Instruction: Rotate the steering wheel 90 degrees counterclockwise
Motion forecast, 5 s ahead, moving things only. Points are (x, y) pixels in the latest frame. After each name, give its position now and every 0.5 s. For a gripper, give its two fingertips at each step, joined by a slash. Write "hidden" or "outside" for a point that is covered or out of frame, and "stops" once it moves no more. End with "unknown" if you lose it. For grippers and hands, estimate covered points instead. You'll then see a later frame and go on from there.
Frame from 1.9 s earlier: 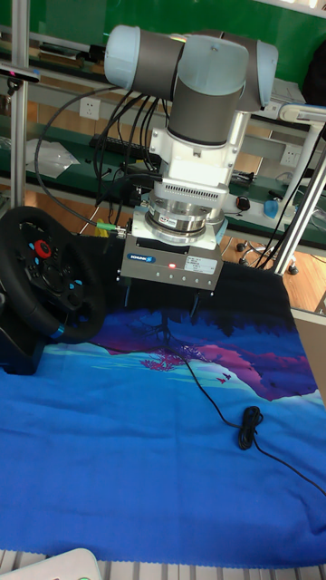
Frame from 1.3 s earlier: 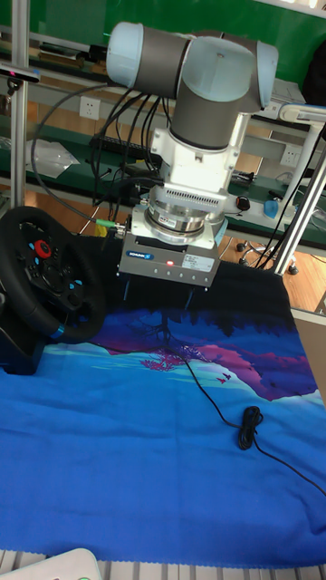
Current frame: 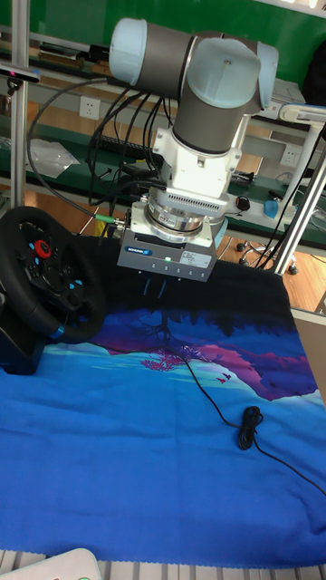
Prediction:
robot gripper: (144, 295)/(159, 298) (147, 296)/(158, 298) (149, 297)/(156, 298) (151, 297)/(156, 298) (152, 298)/(157, 299) (153, 298)/(157, 299) (153, 298)/(158, 299) stops

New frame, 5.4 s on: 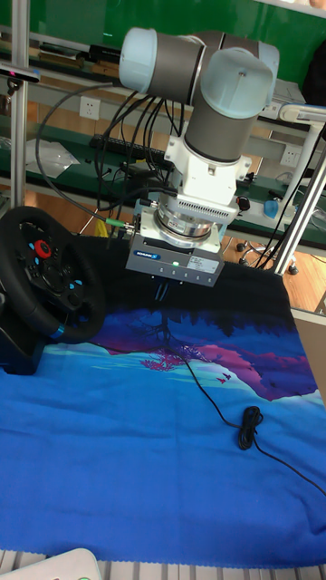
robot gripper: (156, 300)/(160, 301) (159, 300)/(164, 301) (162, 300)/(167, 301) (164, 300)/(169, 301) (166, 300)/(170, 301) stops

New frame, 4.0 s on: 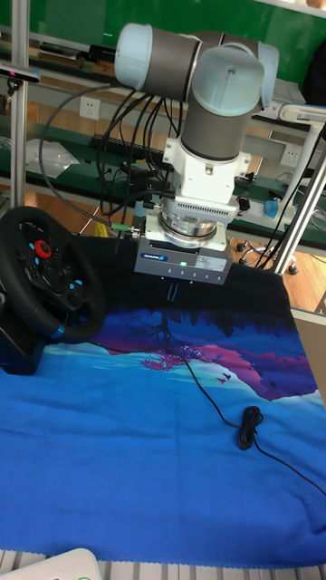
robot gripper: (168, 300)/(172, 301) (167, 300)/(172, 301) (167, 300)/(172, 301) (167, 300)/(172, 301) (167, 300)/(172, 301) (167, 300)/(172, 301) (167, 300)/(172, 301) (170, 301)/(175, 302) (175, 303)/(180, 304) (178, 304)/(184, 304) (179, 303)/(184, 303)

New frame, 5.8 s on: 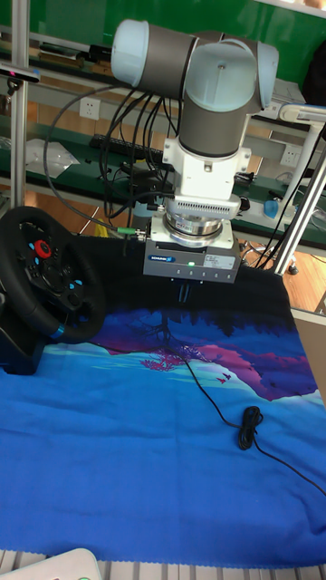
robot gripper: (179, 302)/(184, 302) (176, 299)/(180, 300) (172, 297)/(177, 297) (165, 291)/(170, 292) (153, 280)/(158, 281) (130, 280)/(135, 281) (118, 276)/(122, 278) (123, 277)/(126, 279) (133, 279)/(137, 281) (143, 281)/(147, 283) (154, 283)/(158, 284)

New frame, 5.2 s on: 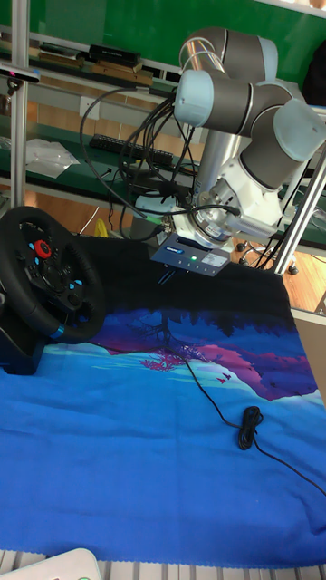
robot gripper: (158, 283)/(162, 284) (157, 281)/(161, 282) (156, 280)/(160, 281) (154, 277)/(158, 278) (152, 274)/(156, 275) (150, 271)/(155, 272) (148, 271)/(153, 272) (145, 274)/(150, 276) (143, 278)/(147, 280) (133, 283)/(137, 284) (117, 289)/(121, 291)

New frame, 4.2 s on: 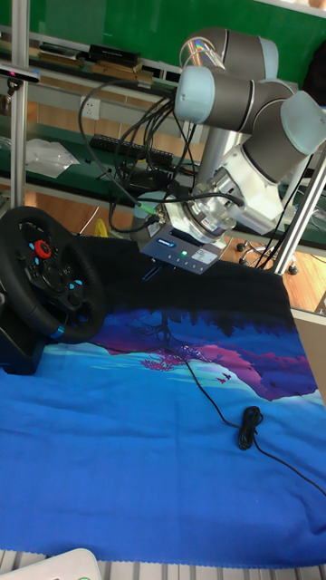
robot gripper: (142, 279)/(146, 280) (127, 285)/(131, 287) (111, 292)/(115, 294) (99, 286)/(103, 288) (88, 279)/(92, 280) (76, 271)/(80, 272) (67, 265)/(71, 266) (62, 259)/(66, 260) (60, 257)/(65, 259) stops

